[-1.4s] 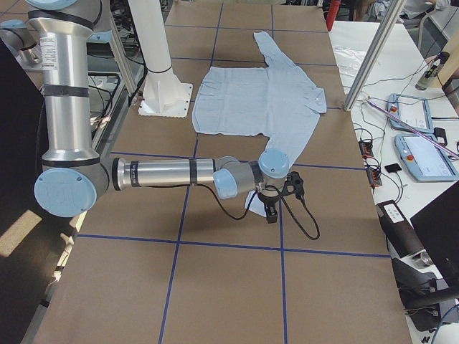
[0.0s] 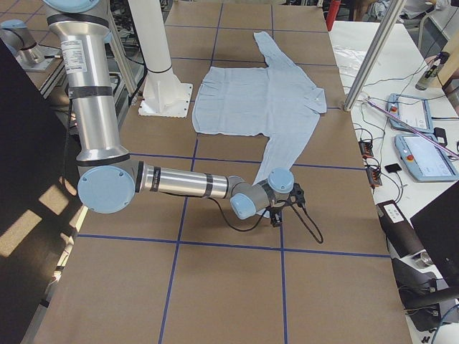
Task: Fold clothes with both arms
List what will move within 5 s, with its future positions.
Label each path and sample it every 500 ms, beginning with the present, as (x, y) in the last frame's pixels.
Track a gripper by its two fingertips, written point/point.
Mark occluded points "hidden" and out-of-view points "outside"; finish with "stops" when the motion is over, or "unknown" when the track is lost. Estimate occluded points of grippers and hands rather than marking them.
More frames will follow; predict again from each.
light blue shirt: (263, 107) (263, 107) (263, 107) (263, 107) (262, 105) (262, 102) (261, 100) stops
robot's right gripper: (268, 205)/(273, 222) (266, 206)/(271, 221) (266, 211)/(268, 218) (268, 209)/(268, 209) (265, 169)/(265, 169) (266, 117)/(266, 117) (282, 80)/(282, 80) (285, 68)/(285, 68) (286, 67)/(286, 67) (286, 67)/(286, 68) (290, 58)/(284, 71)

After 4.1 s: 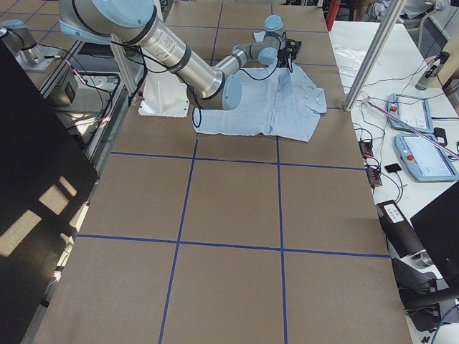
robot's left gripper: outside outside outside/(269, 3) (272, 9)/(271, 14) (267, 20)/(267, 24) (264, 26)/(264, 29) (264, 28)/(263, 31) (263, 29)/(263, 32) (263, 30)/(263, 33) stops
robot's right gripper: (286, 67)/(286, 67) (287, 66)/(285, 69) (290, 58)/(284, 71) (290, 66)/(284, 81) (288, 71)/(282, 85) (287, 75)/(282, 89) stops

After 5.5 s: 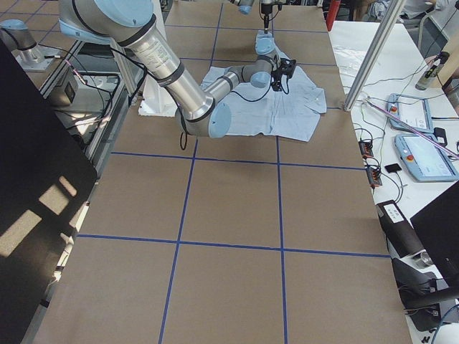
robot's left gripper: (266, 34)/(266, 34) (274, 50)/(274, 50) (282, 73)/(282, 73) (287, 89)/(287, 89) (285, 98)/(286, 98) (277, 90)/(284, 91) (268, 80)/(274, 80) (267, 76)/(272, 76) stops
robot's right gripper: (285, 76)/(280, 91) (284, 92)/(279, 107) (283, 113)/(280, 129) (282, 120)/(279, 136) (278, 128)/(275, 145) (266, 125)/(262, 142) (236, 123)/(228, 138) (211, 120)/(202, 133) (200, 123)/(192, 134) (200, 126)/(193, 136) (200, 129)/(196, 135)

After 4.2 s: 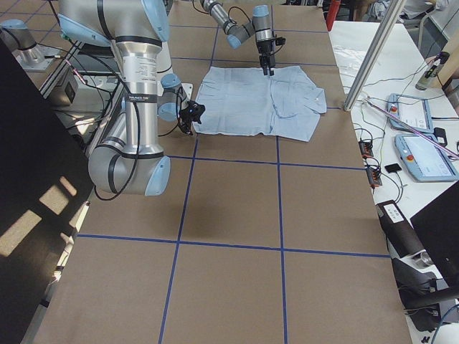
robot's left gripper: (266, 76)/(271, 76) (266, 76)/(271, 77) (266, 76)/(271, 77) (260, 73)/(265, 73) (237, 69)/(242, 72) (220, 65)/(224, 70) (212, 66)/(217, 72) (212, 66)/(216, 71) (211, 68)/(214, 71) (212, 69)/(212, 70) (210, 64)/(210, 64)
robot's right gripper: (200, 124)/(192, 134) (200, 127)/(194, 136) (200, 131)/(198, 133) (202, 129)/(202, 129) (202, 128)/(202, 128) (201, 129)/(201, 129) (201, 129)/(201, 129) (201, 128)/(201, 128) (201, 128)/(201, 128) stops

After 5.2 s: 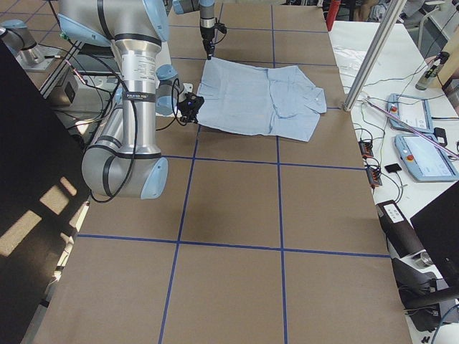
light blue shirt: (258, 100) (260, 100) (262, 100) (264, 100) (271, 101) (279, 102) (283, 103) stops
robot's left gripper: (209, 60)/(209, 60) (204, 54)/(204, 54) (208, 55)/(208, 55) (234, 53)/(234, 53) (263, 49)/(263, 49) (283, 53)/(283, 53) (294, 60)/(294, 60) (296, 63)/(296, 63) stops
robot's right gripper: (197, 123)/(197, 123) (193, 122)/(193, 122) (201, 114)/(201, 114) (224, 104)/(224, 104) (255, 103)/(255, 103) (282, 110)/(282, 110) (298, 120)/(298, 120) (303, 124)/(303, 124) (305, 128)/(305, 128) (305, 127)/(304, 128) (302, 118)/(297, 128)

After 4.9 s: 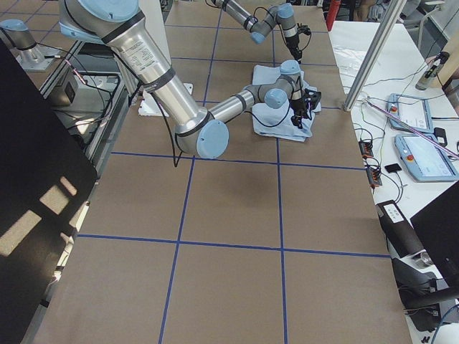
light blue shirt: (283, 104) (283, 104) (283, 104) (283, 104) (282, 104) (281, 104) (277, 105) (253, 111) (230, 117) (220, 119) (221, 119)
robot's left gripper: (297, 63)/(299, 64) (297, 60)/(299, 61) (297, 59)/(299, 60) (297, 58)/(299, 60) (297, 58)/(299, 60) (296, 58)/(298, 59) (296, 57)/(298, 59) (295, 57)/(297, 58) (283, 55)/(285, 56) (266, 60)/(269, 61) (250, 69)/(255, 70)
robot's right gripper: (304, 120)/(300, 128) (278, 118)/(271, 132) (270, 123)/(263, 137) (268, 130)/(264, 137) (264, 129)/(264, 129) (260, 128)/(260, 128) (238, 125)/(238, 125) (206, 125)/(206, 125) (171, 112)/(171, 112) (167, 108)/(163, 111) (210, 105)/(198, 115)

